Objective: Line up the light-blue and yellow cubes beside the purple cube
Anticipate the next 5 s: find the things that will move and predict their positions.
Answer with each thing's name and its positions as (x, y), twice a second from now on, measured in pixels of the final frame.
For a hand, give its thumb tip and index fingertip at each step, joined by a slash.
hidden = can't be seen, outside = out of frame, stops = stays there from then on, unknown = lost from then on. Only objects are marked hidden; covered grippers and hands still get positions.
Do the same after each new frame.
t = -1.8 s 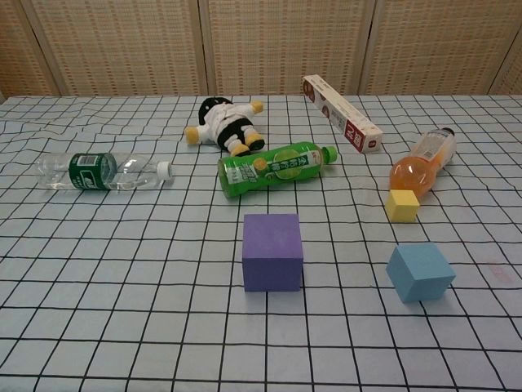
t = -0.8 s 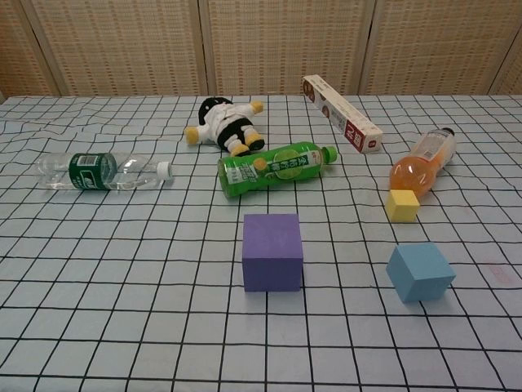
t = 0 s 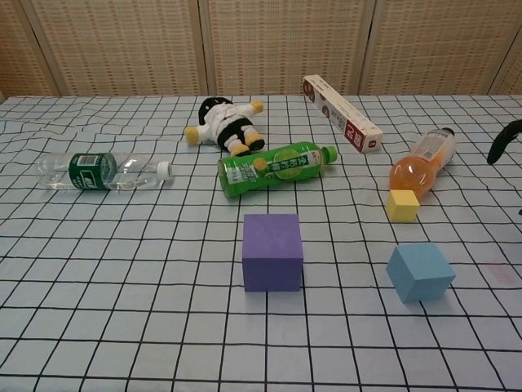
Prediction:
light-blue cube: (420, 272) (420, 272) (420, 272) (420, 272) (420, 272) (422, 273) (417, 264) (391, 247) (365, 245) (343, 249) (332, 254)
black and silver robot hand: (520, 212)/(490, 162) (477, 229)/(446, 180) (462, 263)/(423, 212) (457, 283)/(416, 232) (453, 290)/(414, 241) (451, 291)/(423, 247) (443, 281)/(425, 239) (414, 265)/(400, 223) (387, 262)/(375, 221) (363, 265)/(353, 225) (352, 270)/(342, 230)

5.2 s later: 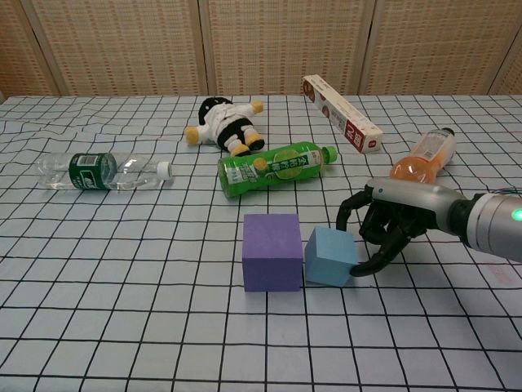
light-blue cube: (331, 256) (327, 255) (324, 257) (324, 257) (324, 257) (324, 257) (324, 257) (323, 257) (316, 256) (312, 256) (312, 256)
black and silver robot hand: (352, 272)/(341, 232) (347, 270)/(336, 230) (352, 273)/(329, 230) (380, 252)/(353, 227) (396, 231)/(375, 252) (386, 240)/(366, 263) (374, 247)/(352, 269) (367, 247)/(346, 266) (360, 243)/(338, 262) (356, 245)/(334, 264) (388, 232)/(369, 212)

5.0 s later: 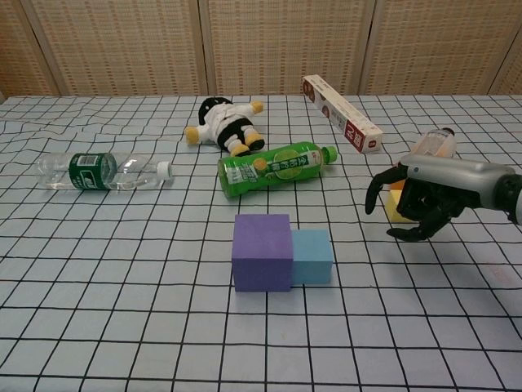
yellow cube: (402, 206) (402, 206) (402, 206) (401, 209) (393, 214) (381, 236) (370, 244) (361, 252) (352, 254) stops
black and silver robot hand: (388, 232)/(369, 212) (411, 219)/(393, 186) (402, 215)/(389, 185) (395, 218)/(389, 196) (385, 223)/(381, 202) (375, 245)/(369, 222) (364, 254)/(358, 230) (355, 261)/(349, 237) (346, 262)/(340, 240) (339, 265)/(334, 242) (348, 266)/(329, 231)

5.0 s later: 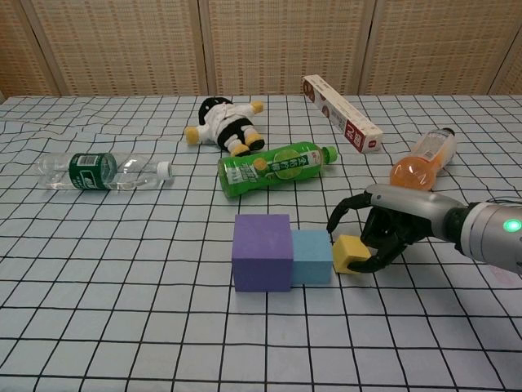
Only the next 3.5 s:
yellow cube: (352, 254) (347, 256) (347, 256) (347, 256) (343, 257) (338, 257) stops
black and silver robot hand: (348, 266)/(329, 231) (366, 259)/(343, 218) (383, 222)/(365, 238) (378, 227)/(362, 247) (372, 230)/(356, 249) (367, 232)/(351, 251) (373, 234)/(356, 245) outside

